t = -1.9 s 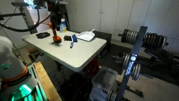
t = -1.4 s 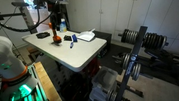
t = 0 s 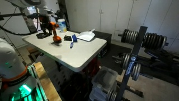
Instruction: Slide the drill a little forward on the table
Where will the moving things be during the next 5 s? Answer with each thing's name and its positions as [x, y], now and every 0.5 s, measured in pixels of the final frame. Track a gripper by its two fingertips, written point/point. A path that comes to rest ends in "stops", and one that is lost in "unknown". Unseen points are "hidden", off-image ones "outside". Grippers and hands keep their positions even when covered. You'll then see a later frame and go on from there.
gripper: [51, 35]/[46, 35] [55, 34]/[50, 34] [56, 35]/[50, 35] [55, 32]/[50, 33] [55, 33]/[49, 34] [56, 32]/[50, 34] [56, 32]/[50, 33] [56, 31]/[50, 32] [55, 32]/[50, 31] stops

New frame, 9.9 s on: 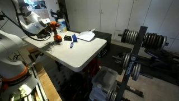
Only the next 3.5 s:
gripper: [57, 34]/[52, 33] [56, 36]/[51, 35] [51, 36]/[47, 35] [45, 30]/[41, 30] [42, 22]/[38, 24] [42, 21]/[37, 22] [42, 12]/[38, 15] [43, 7]/[39, 10]

